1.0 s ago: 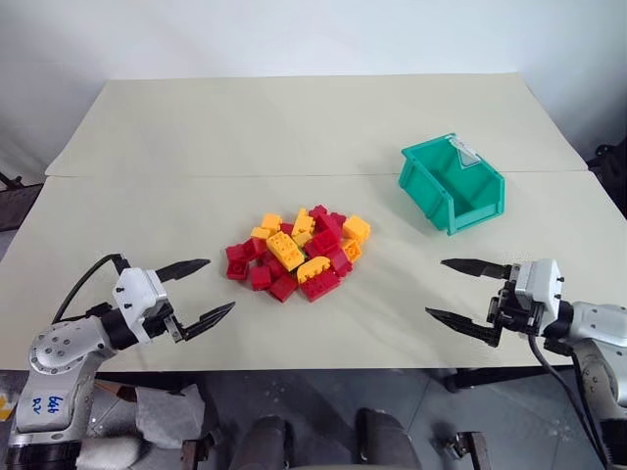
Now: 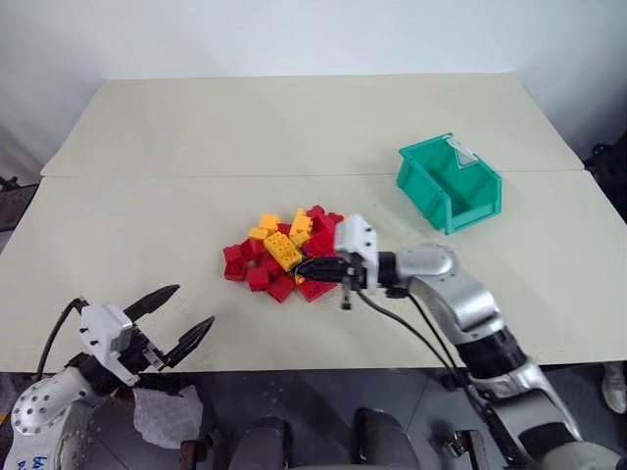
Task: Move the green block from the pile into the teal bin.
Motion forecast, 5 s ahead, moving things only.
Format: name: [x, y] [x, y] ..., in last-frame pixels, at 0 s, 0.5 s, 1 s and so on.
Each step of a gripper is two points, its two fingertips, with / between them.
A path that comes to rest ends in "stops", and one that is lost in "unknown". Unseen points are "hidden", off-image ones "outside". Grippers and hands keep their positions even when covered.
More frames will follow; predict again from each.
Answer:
green block: hidden hidden [281, 255] [282, 255] [283, 256] [283, 257] [283, 257] [281, 255] [285, 256] [318, 237] [428, 163]
yellow rectangular block: [284, 251] [285, 237] [288, 221] [288, 218] [288, 218] [287, 216] [281, 214] stops
left gripper: [180, 285]/[215, 316] [186, 275]/[221, 306] [190, 265]/[226, 297] [190, 265]/[225, 297] [188, 269]/[223, 300] [190, 270]/[224, 302] [198, 276]/[228, 312] [201, 275]/[231, 311] [204, 271]/[234, 308] [218, 261]/[247, 300] [258, 249]/[283, 295]
right gripper: [296, 266]/[296, 271] [276, 262]/[277, 268] [276, 260]/[276, 266] [280, 256]/[280, 271] [284, 244]/[283, 277] [280, 235]/[281, 272] [276, 242]/[288, 278] [272, 242]/[282, 273] [279, 243]/[288, 267] [317, 222]/[321, 246] [439, 152]/[418, 173]

